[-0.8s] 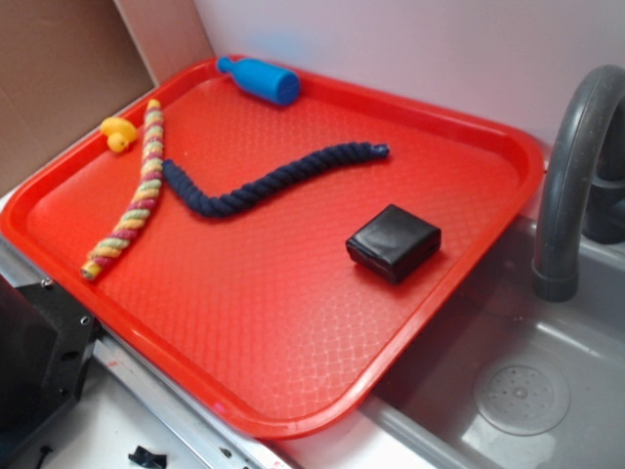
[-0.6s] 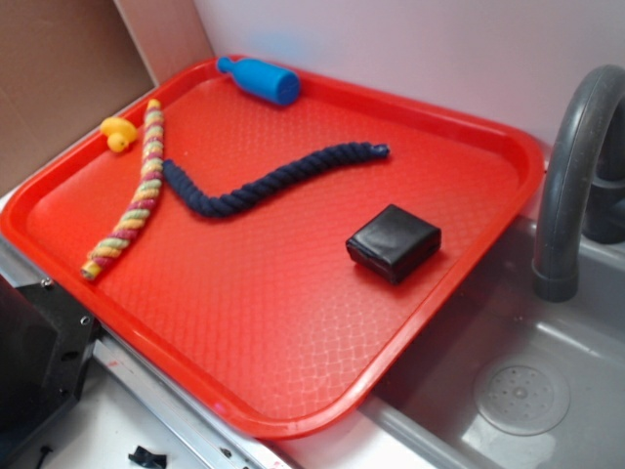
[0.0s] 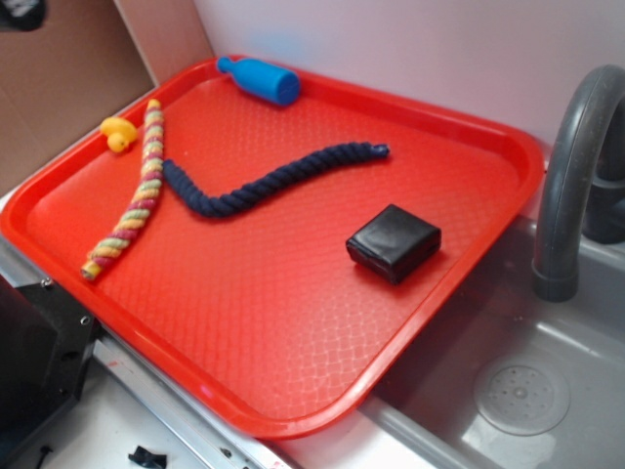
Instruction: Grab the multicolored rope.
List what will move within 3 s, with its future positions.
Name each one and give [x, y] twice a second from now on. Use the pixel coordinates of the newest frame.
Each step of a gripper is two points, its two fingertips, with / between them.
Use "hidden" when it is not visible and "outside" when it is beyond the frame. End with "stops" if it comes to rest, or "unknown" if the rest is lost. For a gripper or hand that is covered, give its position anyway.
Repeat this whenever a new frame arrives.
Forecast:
multicolored rope: [146, 194] [146, 194] [146, 194] [149, 193] [152, 192] [155, 193] [129, 135]
black robot gripper: [0, 53]/[23, 21] [35, 63]/[118, 31] [95, 124]/[162, 86] [117, 146]/[175, 117] [139, 167]/[187, 149] [140, 165]/[173, 158] [123, 86]/[158, 88]

